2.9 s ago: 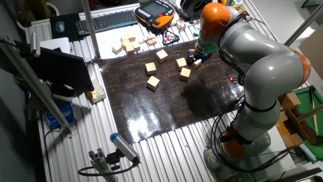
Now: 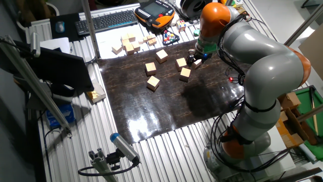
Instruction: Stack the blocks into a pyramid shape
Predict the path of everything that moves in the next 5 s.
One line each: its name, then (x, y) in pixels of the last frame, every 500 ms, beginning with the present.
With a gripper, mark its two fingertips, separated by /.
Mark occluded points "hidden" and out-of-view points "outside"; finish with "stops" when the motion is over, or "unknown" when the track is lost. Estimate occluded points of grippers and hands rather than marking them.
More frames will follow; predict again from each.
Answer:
gripper: (189, 66)/(201, 62) (190, 66)/(199, 64) (193, 66)/(196, 65) (194, 66)/(194, 66) (192, 66)/(192, 66) (191, 67)/(191, 67) (189, 68)/(189, 68) (188, 68)/(188, 68) stops

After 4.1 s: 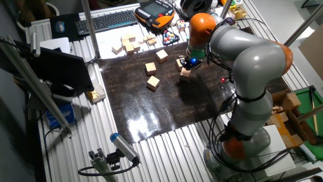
gripper: (187, 69)/(187, 69) (186, 70)/(186, 70) (186, 70)/(186, 70) (186, 70)/(186, 70) (186, 70)/(186, 70) (186, 70)/(186, 70) (183, 70)/(187, 70) (179, 69)/(189, 71) (178, 70)/(190, 73) stops

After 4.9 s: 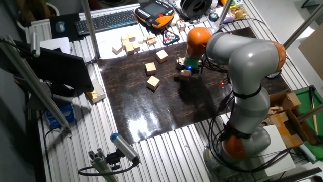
wooden cube: (185, 74) (185, 74) (185, 75) (185, 75) (184, 74) (182, 73) (178, 73) (176, 74) (174, 74) (173, 72) (172, 70)
gripper: (178, 71)/(191, 74) (178, 71)/(190, 75) (178, 71)/(190, 75) (179, 72)/(189, 75) (180, 72)/(188, 75) (177, 71)/(186, 73) (174, 71)/(182, 75) (172, 70)/(179, 75) (170, 70)/(177, 75) (170, 67)/(176, 73) (170, 65)/(175, 72)

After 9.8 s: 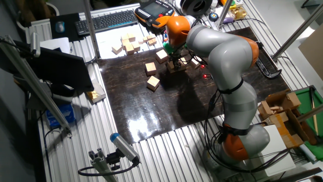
gripper: (170, 62)/(174, 69) (170, 62)/(174, 69) (170, 62)/(174, 69) (170, 62)/(174, 69) (170, 61)/(174, 69) (170, 61)/(175, 69) (171, 59)/(176, 68) (174, 56)/(179, 65) (177, 55)/(183, 63) (179, 57)/(183, 63) (180, 60)/(181, 61)

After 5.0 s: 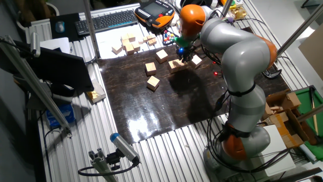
gripper: (180, 59)/(182, 61) (181, 60)/(181, 60) (186, 58)/(187, 58) (192, 55)/(194, 56) (191, 54)/(196, 59) (190, 53)/(199, 61) (191, 55)/(199, 63) stops

